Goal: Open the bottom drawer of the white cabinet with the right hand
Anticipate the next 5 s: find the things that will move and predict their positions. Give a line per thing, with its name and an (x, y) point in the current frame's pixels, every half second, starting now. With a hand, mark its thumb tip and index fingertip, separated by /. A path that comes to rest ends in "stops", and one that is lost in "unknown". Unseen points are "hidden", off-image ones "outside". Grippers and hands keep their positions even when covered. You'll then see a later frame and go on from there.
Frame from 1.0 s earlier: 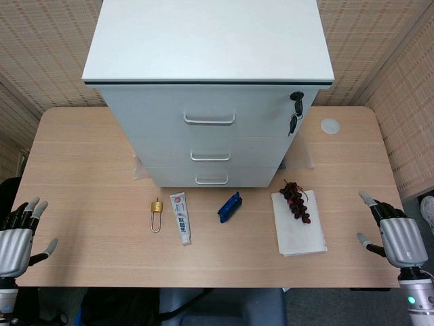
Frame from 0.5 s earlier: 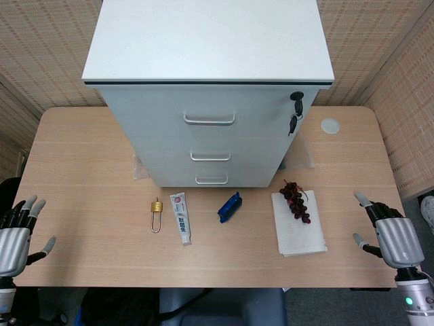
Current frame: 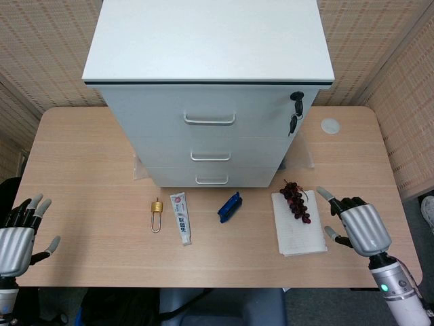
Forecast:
white cabinet drawer with handle: (212, 176) (212, 176) (212, 176) (212, 176) (212, 177) (212, 180) (212, 183) (212, 188) (212, 193) (212, 199) (212, 200)
right robot hand: (326, 228)/(318, 188) (277, 211)/(258, 185) (250, 204)/(231, 181) (239, 202)/(221, 179) (234, 204)/(218, 182) (231, 208)/(216, 188) (228, 212)/(213, 194) (227, 220)/(212, 203) (227, 230)/(211, 214) (230, 240)/(210, 228) (257, 239)/(239, 221)

